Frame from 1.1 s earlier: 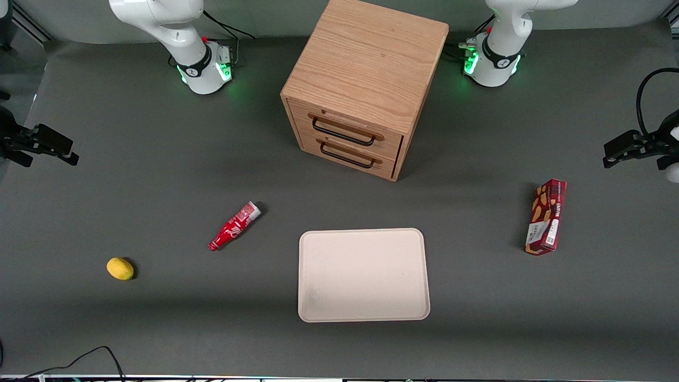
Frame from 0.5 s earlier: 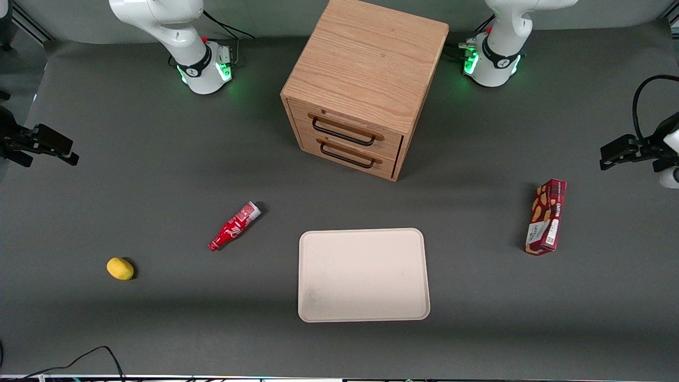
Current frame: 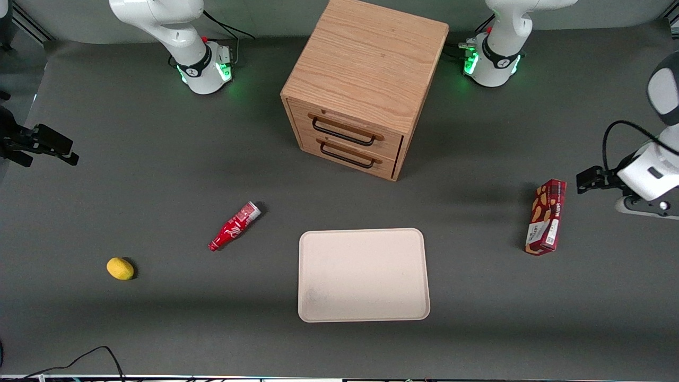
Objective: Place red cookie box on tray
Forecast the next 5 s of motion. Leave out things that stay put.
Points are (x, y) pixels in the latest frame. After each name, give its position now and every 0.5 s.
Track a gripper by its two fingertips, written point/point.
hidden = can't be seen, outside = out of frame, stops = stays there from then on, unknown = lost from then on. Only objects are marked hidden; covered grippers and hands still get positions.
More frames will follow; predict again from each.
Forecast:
red cookie box: (545, 218) (545, 218) (545, 218) (545, 218) (546, 218) (549, 219) (562, 218) (569, 197) (565, 183) (471, 224) (405, 255)
gripper: (580, 190)/(622, 195) (558, 203)/(594, 208) (543, 216)/(576, 222) (537, 220)/(568, 226) (544, 223)/(558, 226) (548, 225)/(552, 226) (563, 225)/(566, 225) (631, 189)/(636, 190) (557, 193)/(562, 194) (447, 246)/(451, 246) (398, 267)/(402, 267)

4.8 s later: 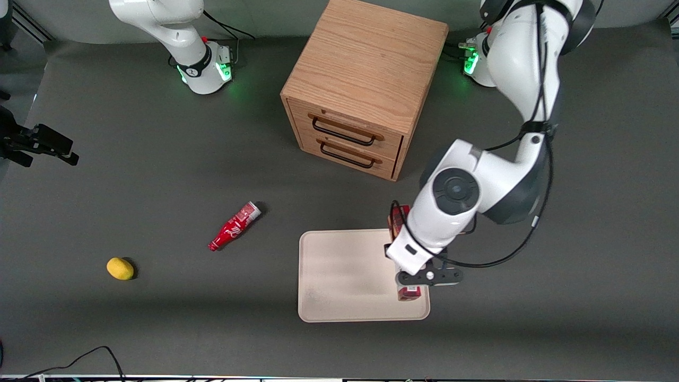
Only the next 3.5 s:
red cookie box: (405, 253) (403, 262) (401, 272) (400, 279) stops
gripper: (405, 261)/(409, 261) (397, 278)/(400, 278) (401, 285)/(404, 285) (395, 287)/(409, 286) (395, 278)/(427, 276) (433, 252)/(473, 250) (543, 213)/(591, 215) (617, 169)/(671, 171)

